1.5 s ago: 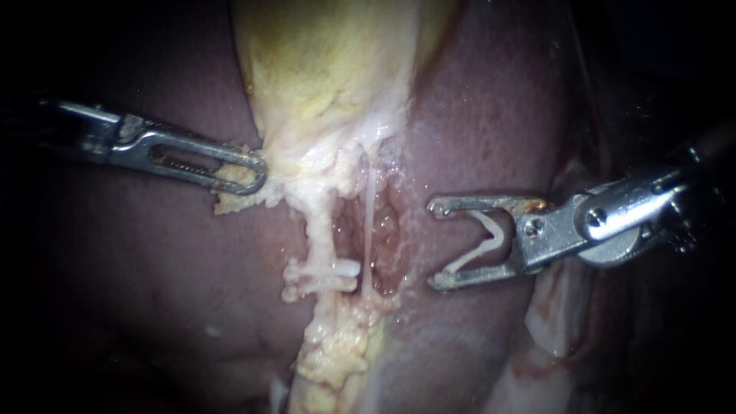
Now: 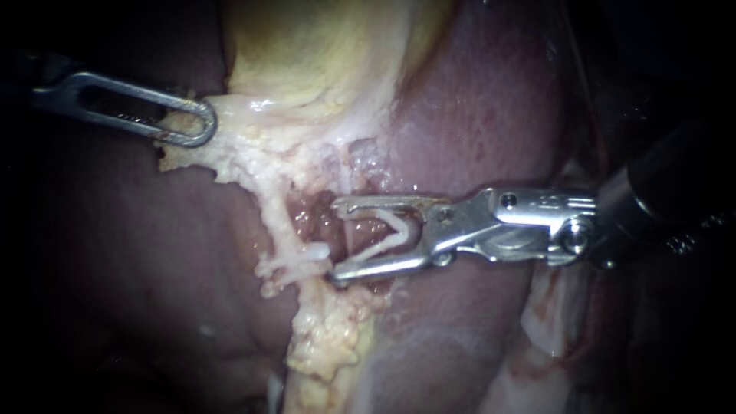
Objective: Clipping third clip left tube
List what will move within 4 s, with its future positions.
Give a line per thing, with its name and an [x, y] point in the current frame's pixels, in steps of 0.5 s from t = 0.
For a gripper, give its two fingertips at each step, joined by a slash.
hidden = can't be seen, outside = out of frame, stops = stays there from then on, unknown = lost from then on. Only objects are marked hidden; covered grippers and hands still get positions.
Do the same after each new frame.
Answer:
white surgical clip: [381, 236] [350, 236] [320, 237] [284, 233] [282, 225] [292, 214] [291, 214] [287, 218] [284, 220]
pale duct with attached clips: [285, 239] [284, 239] [283, 239] [283, 239] [292, 236] [299, 231] stops
right gripper: [333, 206]/[330, 277] [311, 207]/[301, 280] [289, 208]/[273, 284] [237, 208]/[237, 271] [229, 199]/[230, 259] [241, 192]/[238, 247] [240, 199]/[237, 239] [234, 208]/[233, 233] [231, 214]/[230, 229]

